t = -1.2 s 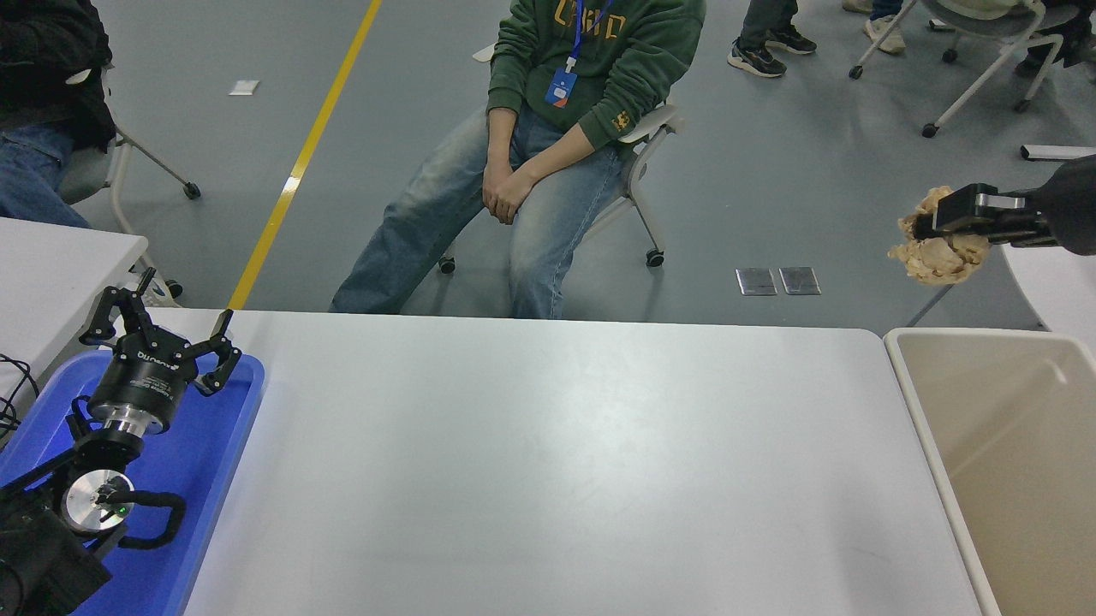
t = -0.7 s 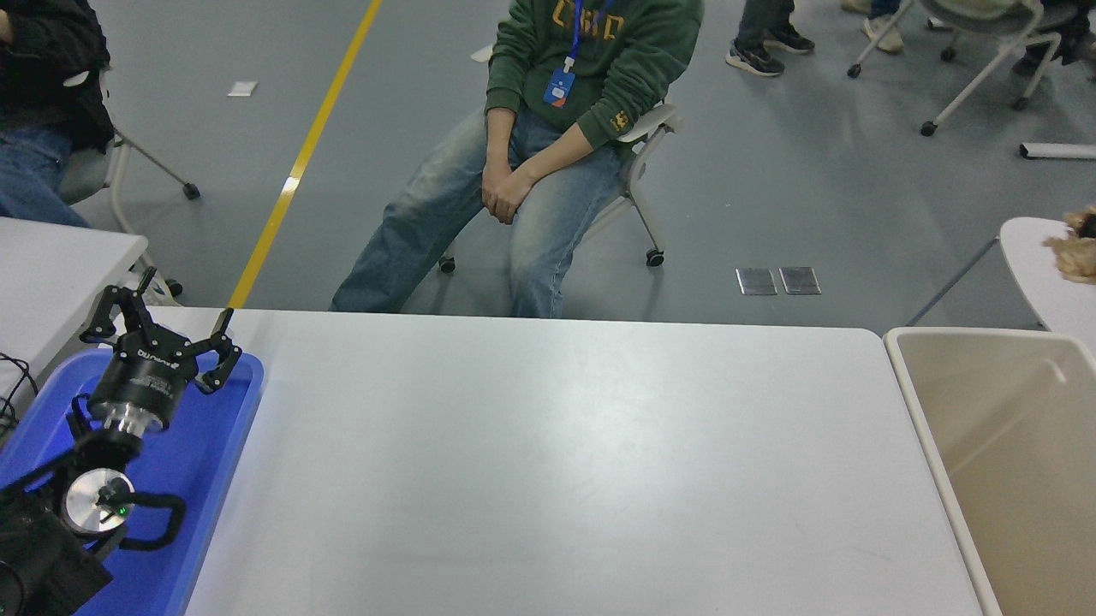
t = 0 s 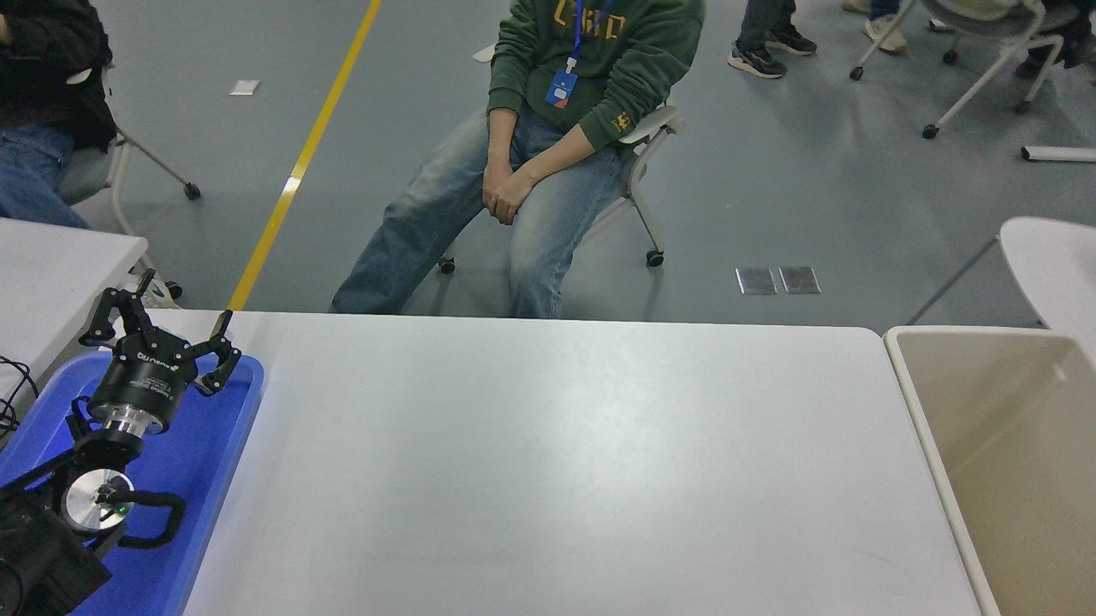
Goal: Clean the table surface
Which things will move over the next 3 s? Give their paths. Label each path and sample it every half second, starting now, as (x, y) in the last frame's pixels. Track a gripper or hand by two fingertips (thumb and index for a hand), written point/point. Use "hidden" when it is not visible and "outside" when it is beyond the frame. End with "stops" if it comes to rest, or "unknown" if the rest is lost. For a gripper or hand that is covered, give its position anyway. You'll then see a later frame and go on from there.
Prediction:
crumpled brown paper: hidden hidden (1065, 440) (1034, 464) (966, 508) hidden hidden
human hand on the left: (504, 200)/(495, 216) (504, 200)/(495, 216) (504, 200)/(495, 216) (504, 201)/(495, 216) (505, 202)/(497, 218) (502, 205)/(497, 221) (495, 232)/(495, 249)
human hand on the right: (495, 193)/(498, 217) (495, 193)/(497, 217) (495, 193)/(498, 217) (495, 194)/(499, 218) (496, 196)/(499, 219) (495, 200)/(495, 221) (488, 227)/(492, 246)
robot's right gripper: outside outside (1093, 436)/(1093, 436) (1066, 421)/outside (1062, 416)/outside (1056, 375)/(1087, 439) (959, 301)/(958, 364)

